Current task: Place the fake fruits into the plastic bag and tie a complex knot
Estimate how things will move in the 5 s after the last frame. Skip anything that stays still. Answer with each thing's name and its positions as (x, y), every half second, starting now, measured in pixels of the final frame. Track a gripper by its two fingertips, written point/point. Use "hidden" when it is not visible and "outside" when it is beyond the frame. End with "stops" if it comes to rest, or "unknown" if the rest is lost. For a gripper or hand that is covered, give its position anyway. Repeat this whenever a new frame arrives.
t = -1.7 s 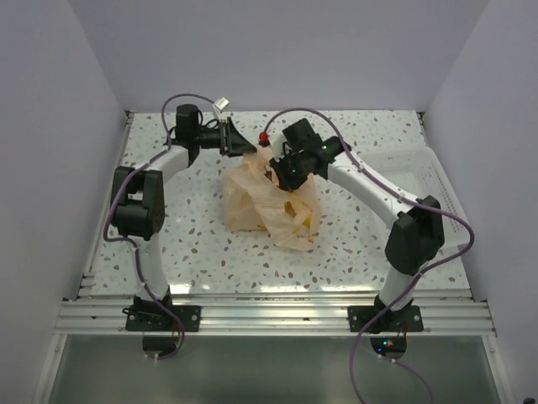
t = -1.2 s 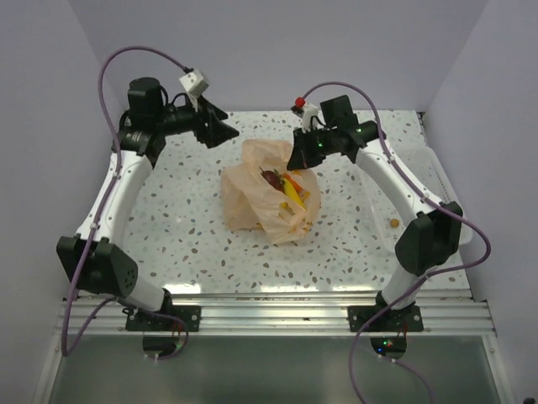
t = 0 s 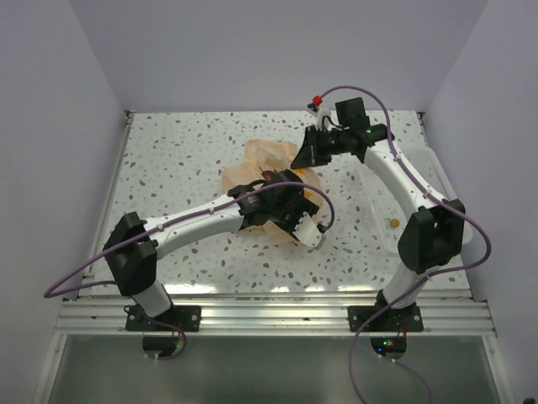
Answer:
orange plastic bag with banana print: (272, 192) (277, 186) (268, 173) (273, 172) (279, 172) (279, 172) (272, 190) (270, 192) stops
robot's left gripper: (304, 203)/(295, 217) (291, 187)/(291, 187) (235, 130)/(235, 130) (232, 125)/(232, 125) (239, 120)/(239, 120) (229, 102)/(229, 102) (219, 100)/(230, 116) (273, 122)/(277, 145) (290, 138)/(292, 155) (294, 142)/(295, 155) (295, 148)/(296, 152)
robot's right gripper: (292, 166)/(292, 166) (301, 158)/(301, 158) (319, 137)/(319, 137) (318, 125)/(319, 125) (319, 117)/(319, 117) (326, 111)/(326, 111) (313, 134)/(313, 134) (305, 140)/(305, 140) (298, 147)/(298, 147) (297, 156)/(297, 155) (298, 156)/(298, 155)

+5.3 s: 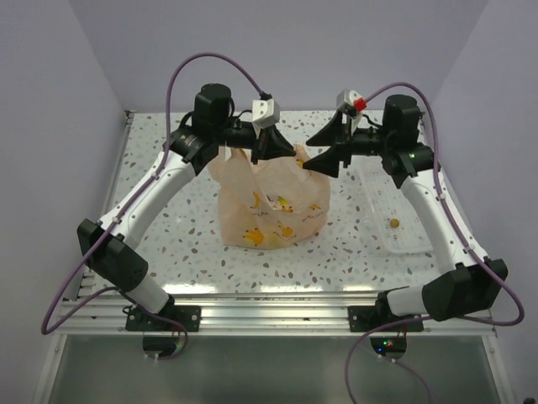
robot's left gripper: (296, 152)/(296, 152) (296, 155)/(296, 155) (297, 162)/(297, 162) (299, 154)/(299, 154) (280, 137)/(286, 157) (282, 144)/(285, 153) (278, 153)/(282, 163) (284, 173)/(284, 173) (287, 177)/(287, 177) (290, 176)/(291, 182) (283, 135)/(291, 150)
robot's right gripper: (304, 164)/(307, 143) (311, 177)/(310, 143) (295, 190)/(286, 159) (283, 185)/(283, 185) (284, 165)/(284, 165) (287, 165)/(287, 164) (286, 166)/(286, 166) (285, 165)/(285, 163) (282, 156)/(283, 151) (282, 149)/(282, 149) (281, 157)/(281, 157)

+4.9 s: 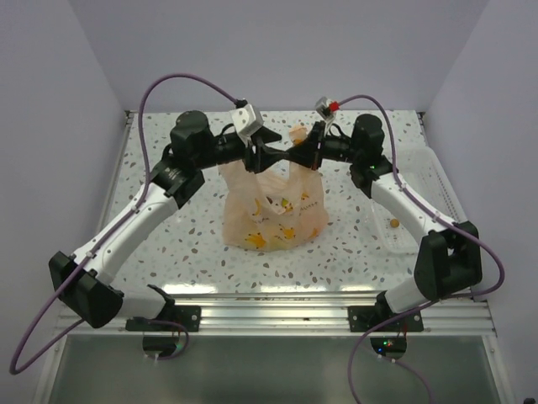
robot's left gripper: (281, 137)/(288, 152) (296, 134)/(300, 142) (296, 134)/(296, 134) (293, 129)/(293, 129) (241, 89)/(263, 113) (238, 105)/(260, 124) (261, 130)/(262, 131) (261, 137)/(261, 137) (265, 139)/(265, 139) stops
robot's right gripper: (281, 155)/(281, 155) (279, 163)/(279, 163) (279, 167)/(280, 165) (281, 167)/(281, 167) (297, 177)/(297, 177) (298, 176)/(298, 176) (298, 178)/(298, 178) (295, 156)/(311, 134) (250, 169)/(262, 145) (228, 178)/(240, 155) (228, 171)/(231, 167)

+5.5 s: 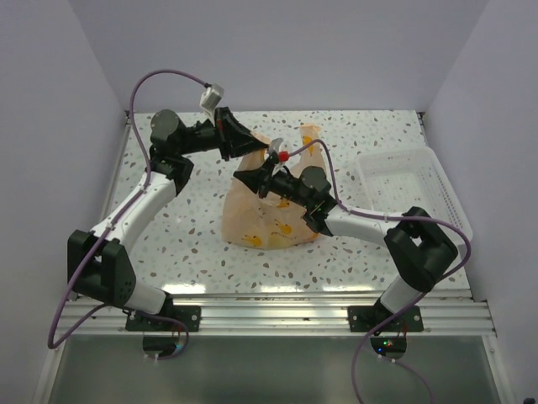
orange plastic bag with banana print: (274, 196) (274, 199) (275, 202) (275, 202) (275, 203) (276, 207) (276, 208) stops
robot's left gripper: (267, 141)/(267, 141) (240, 120)/(247, 139) (229, 141)/(246, 154) (241, 148)/(254, 155) (250, 154)/(250, 154) (254, 159)/(254, 159) (261, 167)/(261, 167) (269, 168)/(269, 168) (291, 180)/(291, 180) (294, 167)/(294, 167) (296, 168)/(296, 168)
robot's right gripper: (234, 174)/(234, 174) (237, 190)/(237, 190) (237, 185)/(237, 185) (236, 185)/(236, 184) (237, 192)/(249, 168) (278, 163)/(289, 133) (310, 181)/(311, 155) (286, 183)/(285, 181) (281, 180)/(281, 180) (287, 200)/(284, 187) (282, 193)/(279, 179)

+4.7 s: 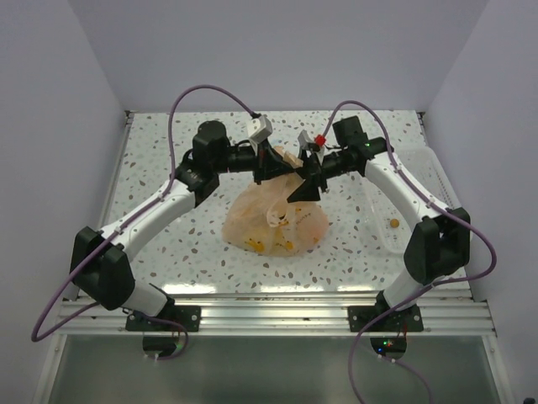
robot's left gripper: (294, 168)/(294, 168) (297, 168)/(297, 168) (293, 163)/(295, 170) (274, 148)/(279, 164) (287, 150)/(289, 167) (292, 161)/(292, 161) (298, 163)/(298, 163) (298, 160)/(298, 163) (268, 135)/(274, 150) (278, 149)/(280, 153) (272, 166)/(272, 166)
robot's right gripper: (287, 200)/(283, 185) (280, 187)/(277, 178) (279, 188)/(277, 183) (279, 188)/(278, 187) (279, 189)/(279, 188) (282, 198)/(278, 184) (280, 196)/(276, 182) (277, 189)/(277, 186) (277, 188)/(276, 188) (279, 192)/(279, 192) (278, 184)/(278, 183)

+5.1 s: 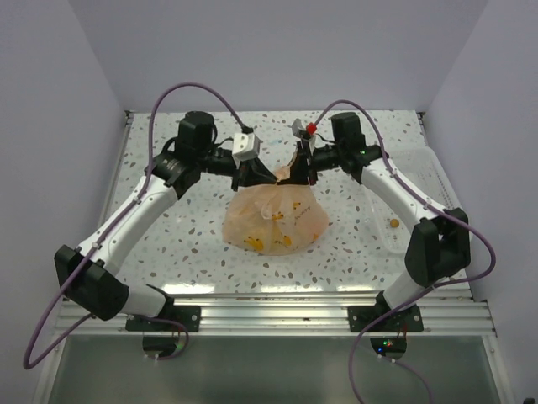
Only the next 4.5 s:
robot's left gripper: (276, 180)/(276, 180) (282, 195)/(282, 195) (279, 200)/(279, 200) (279, 196)/(279, 196) (278, 204)/(278, 204) (280, 193)/(280, 193) (277, 195)/(277, 195) (283, 204)/(283, 204) (282, 191)/(282, 191) (281, 198)/(281, 198)
robot's right gripper: (277, 181)/(277, 181) (280, 186)/(280, 185) (286, 197)/(284, 181) (286, 197)/(284, 185) (284, 194)/(284, 194) (287, 198)/(287, 198) (285, 197)/(285, 197) (286, 191)/(286, 191) (288, 195)/(288, 195) (288, 200)/(285, 193)

